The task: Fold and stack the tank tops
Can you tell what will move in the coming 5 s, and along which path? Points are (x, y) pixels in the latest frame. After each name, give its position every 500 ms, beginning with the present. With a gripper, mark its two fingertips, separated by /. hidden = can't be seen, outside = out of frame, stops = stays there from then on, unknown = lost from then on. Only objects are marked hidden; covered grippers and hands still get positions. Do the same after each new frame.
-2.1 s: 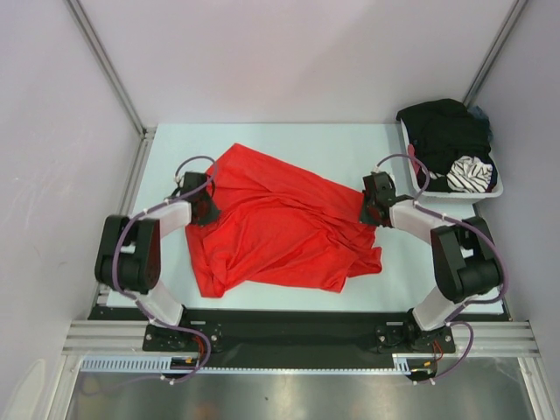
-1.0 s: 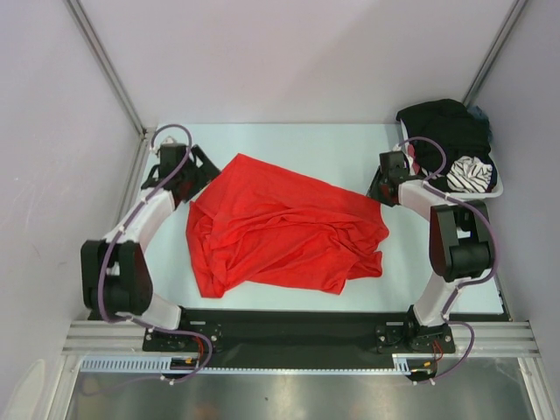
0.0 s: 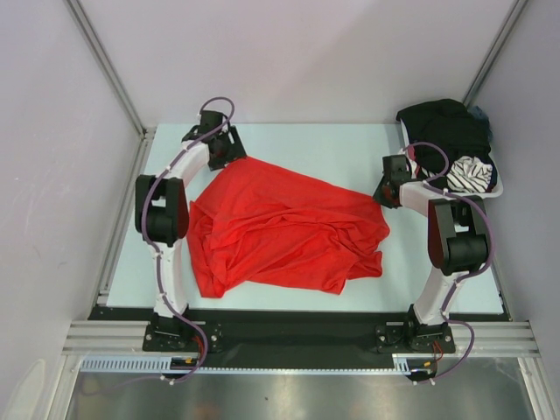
red tank top: (282, 230) (282, 230) (282, 230) (282, 230) (284, 223) (287, 204) (287, 189) (293, 211) (309, 232) (304, 212) (297, 187)
robot's left gripper: (225, 166)/(244, 158) (230, 168)/(242, 163) (234, 165)/(243, 161) (240, 162)/(240, 162) (229, 136)/(229, 136) (215, 129)/(215, 129) (154, 100)/(154, 100) (38, 168)/(38, 168) (174, 108)/(174, 108) (198, 120)/(198, 120) (200, 110)/(200, 110)
robot's right gripper: (379, 200)/(381, 201) (377, 200)/(377, 200) (376, 201)/(376, 201) (376, 200)/(376, 200) (379, 179)/(379, 179) (385, 146)/(385, 146) (422, 103)/(422, 103) (520, 151)/(520, 151) (412, 83)/(412, 83) (362, 105)/(362, 105) (355, 99)/(355, 99)

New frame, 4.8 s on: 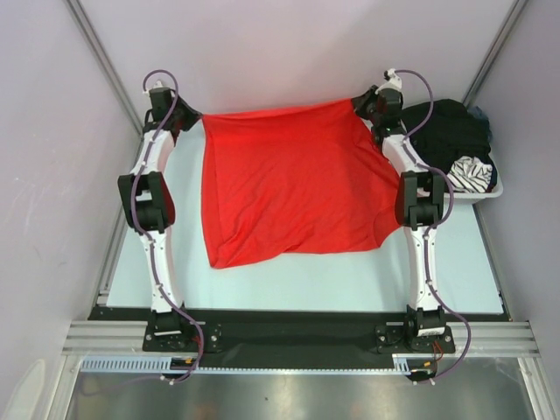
red tank top: (297, 184) (298, 191) (301, 193) stops
robot's left gripper: (201, 115)/(201, 115) (207, 132)/(207, 132) (213, 153)/(213, 153) (212, 162)/(212, 162) (209, 176)/(209, 176) (201, 187)/(209, 179) (201, 199)/(216, 188) (201, 243)/(217, 233) (200, 243)/(216, 234) (202, 240)/(212, 234) (215, 245)/(226, 240)
robot's right gripper: (354, 100)/(354, 100) (356, 116)/(356, 116) (365, 140)/(365, 140) (364, 154)/(364, 154) (361, 161)/(361, 161) (363, 163)/(370, 167) (366, 169)/(379, 177) (381, 219)/(389, 225) (368, 235)/(375, 239) (375, 232)/(375, 232) (378, 236)/(378, 236)

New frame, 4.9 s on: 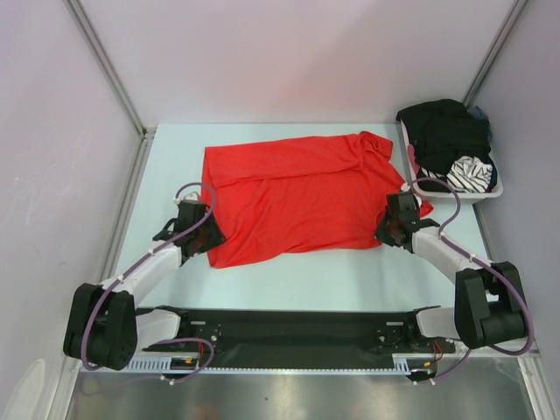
red tank top: (304, 196) (304, 196) (303, 196) (302, 197) (300, 200) (299, 207) (300, 211) (301, 213) (304, 217) (298, 208) (304, 202)
robot's left gripper: (213, 243)/(224, 238) (215, 249)/(226, 244) (221, 251)/(221, 251) (210, 245)/(210, 245) (201, 255)/(201, 255) (205, 267)/(205, 267) (208, 274)/(208, 274) (207, 276)/(207, 276) (206, 274)/(206, 274) (202, 257)/(202, 257) (199, 229)/(199, 229)
robot's right gripper: (377, 236)/(377, 236) (379, 236)/(379, 236) (379, 237)/(379, 237) (380, 237)/(380, 237) (381, 238)/(381, 238) (381, 244)/(381, 244) (383, 256)/(383, 256) (389, 254)/(389, 254) (390, 265)/(390, 265) (387, 228)/(387, 228) (376, 195)/(376, 195)

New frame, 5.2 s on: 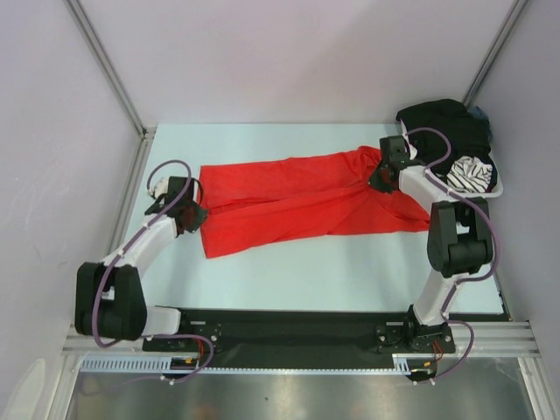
white basket of clothes: (449, 151) (449, 151) (449, 151) (449, 151) (448, 150) (442, 144) (435, 138) (437, 140) (441, 144) (445, 150) (447, 151)
robot's left gripper: (202, 219)/(202, 219) (197, 201)/(197, 201) (184, 199)/(201, 185) (186, 195)/(205, 181) (199, 197)/(213, 188) (211, 193)/(211, 193) (215, 221)/(215, 221) (229, 244)/(229, 244) (227, 245)/(227, 245) (224, 243)/(224, 243) (219, 240)/(219, 240)
robot's right gripper: (374, 186)/(374, 186) (369, 175)/(369, 175) (362, 171)/(378, 181) (375, 196)/(395, 210) (391, 222)/(410, 242) (389, 205)/(404, 225) (370, 175)/(383, 192) (343, 170)/(359, 187) (392, 179)/(406, 201) (390, 188)/(405, 209) (397, 194)/(415, 216)

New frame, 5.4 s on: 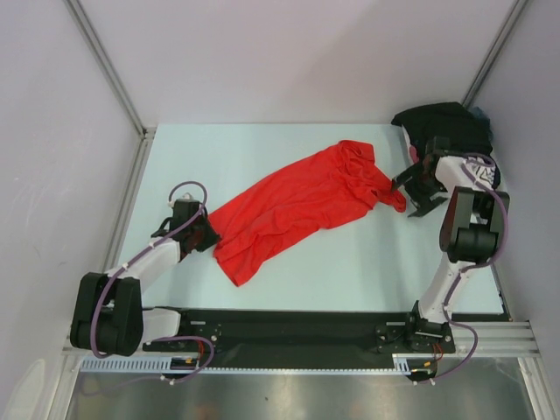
red tank top: (302, 203) (302, 203) (300, 204) (297, 206) (296, 206) (288, 208) (279, 210) (281, 213) (283, 218) stops
robot's left gripper: (219, 238)/(219, 238) (219, 237)/(219, 237) (216, 236)/(216, 236) (212, 240)/(212, 240) (212, 241)/(212, 241) (212, 243)/(212, 243) (226, 260)/(226, 260) (259, 283)/(259, 283) (257, 291)/(274, 284) (231, 288)/(254, 277) (217, 289)/(242, 280)
robot's right gripper: (393, 193)/(410, 215) (371, 196)/(383, 222) (367, 204)/(389, 224) (366, 199)/(385, 213) (379, 216)/(394, 227) (373, 194)/(383, 201) (335, 151)/(347, 158) (305, 139)/(317, 148) (315, 125)/(330, 138) (324, 152)/(343, 162) (316, 245)/(332, 247)

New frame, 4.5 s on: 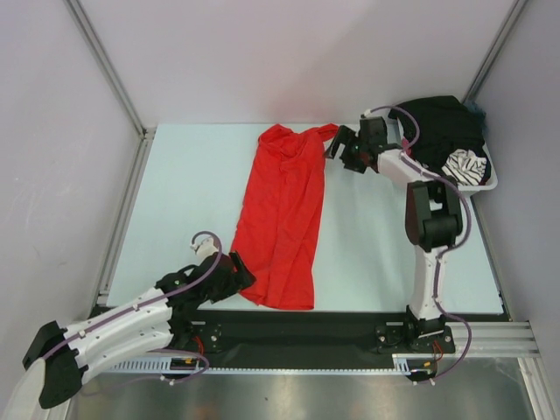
robot's left gripper: (230, 289)/(253, 277) (217, 289)/(242, 280) (209, 288)/(235, 278) (205, 288)/(231, 278) (211, 285)/(237, 276) (221, 284)/(243, 277) (235, 284)/(245, 281) (239, 288)/(250, 285) (240, 288)/(252, 284) (245, 291)/(255, 289) (250, 303)/(259, 300)
robot's right gripper: (324, 156)/(344, 166) (316, 250)/(332, 252) (314, 261)/(325, 263) (315, 246)/(315, 246) (340, 236)/(344, 237) (337, 261)/(351, 263) (332, 303)/(335, 303) (335, 312)/(354, 313) (344, 292)/(353, 293) (339, 312)/(339, 312) (346, 308)/(346, 308)

